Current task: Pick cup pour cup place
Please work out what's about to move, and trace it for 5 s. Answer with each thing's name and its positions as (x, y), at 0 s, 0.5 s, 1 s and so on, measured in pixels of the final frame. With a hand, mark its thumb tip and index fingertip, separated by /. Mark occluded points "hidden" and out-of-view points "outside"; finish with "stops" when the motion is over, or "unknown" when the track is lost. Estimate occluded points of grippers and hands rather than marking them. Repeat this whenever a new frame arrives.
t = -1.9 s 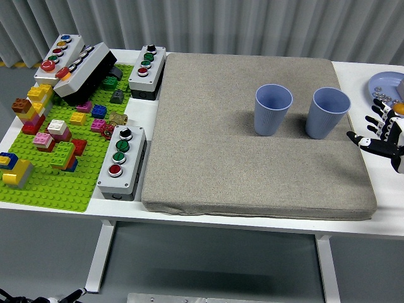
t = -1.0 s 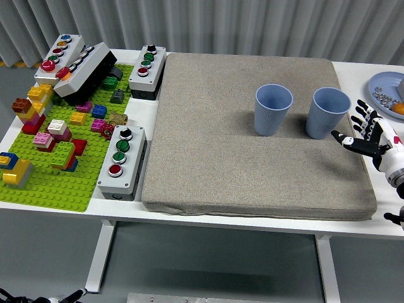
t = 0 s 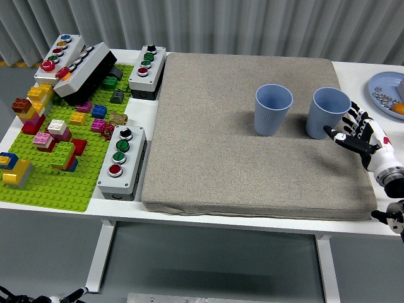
blue plastic cup: (328, 113) (328, 113) (328, 113) (328, 113) (328, 113) (327, 113) (327, 113) (327, 113) (324, 114) (325, 109) (325, 105)
right robot hand: (325, 128)/(350, 102) (321, 127)/(345, 103) (318, 123)/(343, 101) (317, 121)/(342, 100) (316, 119)/(341, 100) (312, 121)/(337, 102) (314, 118)/(338, 101) (314, 116)/(337, 101) (312, 119)/(334, 103) (312, 114)/(335, 97) (312, 112)/(335, 93)

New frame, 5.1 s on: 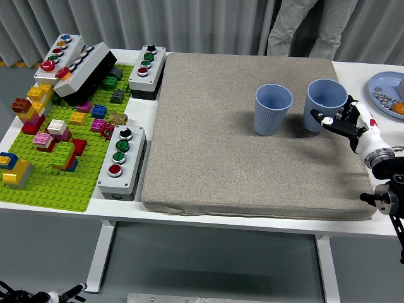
blue plastic cup: (324, 105) (329, 97) (318, 87) (314, 83) (310, 84) (312, 81) (310, 79) (309, 78) (307, 77) (304, 74) (301, 71)
right robot hand: (312, 112)/(335, 92) (315, 106)/(341, 83) (305, 102)/(328, 71) (303, 100)/(322, 64) (300, 102)/(318, 64) (302, 100)/(317, 61) (302, 100)/(313, 59) (302, 99)/(309, 58) (300, 98)/(305, 57) (298, 95)/(301, 54) (295, 93)/(298, 50)

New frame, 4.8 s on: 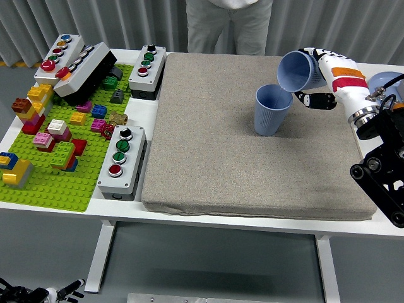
right robot hand: (296, 93)/(300, 51) (294, 93)/(296, 50) (293, 94)/(294, 51) (295, 95)/(296, 53) (298, 95)/(297, 52) (299, 94)/(297, 51) (301, 93)/(297, 52) (305, 92)/(298, 51) (307, 90)/(300, 48) (306, 90)/(299, 48) (306, 86)/(304, 43)

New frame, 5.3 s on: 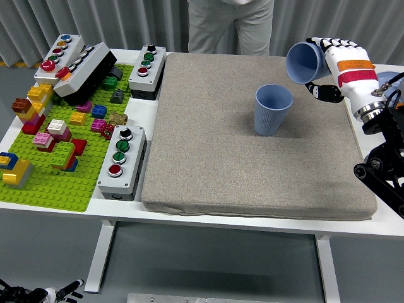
blue plastic cup: (309, 62) (319, 68) (325, 84) (327, 98) (322, 109) (319, 108) (319, 110) (317, 109) (317, 112) (314, 114) (313, 112)
right robot hand: (307, 83)/(307, 40) (310, 88)/(322, 48) (314, 100)/(333, 66) (314, 109)/(337, 80) (308, 114)/(332, 92) (306, 113)/(330, 92) (306, 115)/(330, 95) (304, 114)/(328, 94) (304, 116)/(329, 97) (301, 119)/(326, 98) (301, 117)/(326, 97)

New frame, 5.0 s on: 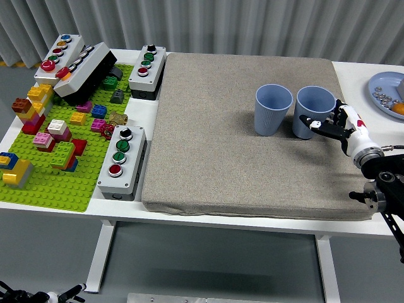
right robot hand: (301, 117)/(326, 97) (301, 119)/(327, 97) (301, 120)/(328, 96) (302, 124)/(331, 100) (318, 138)/(339, 110) (358, 77)/(389, 47) outside outside outside outside outside

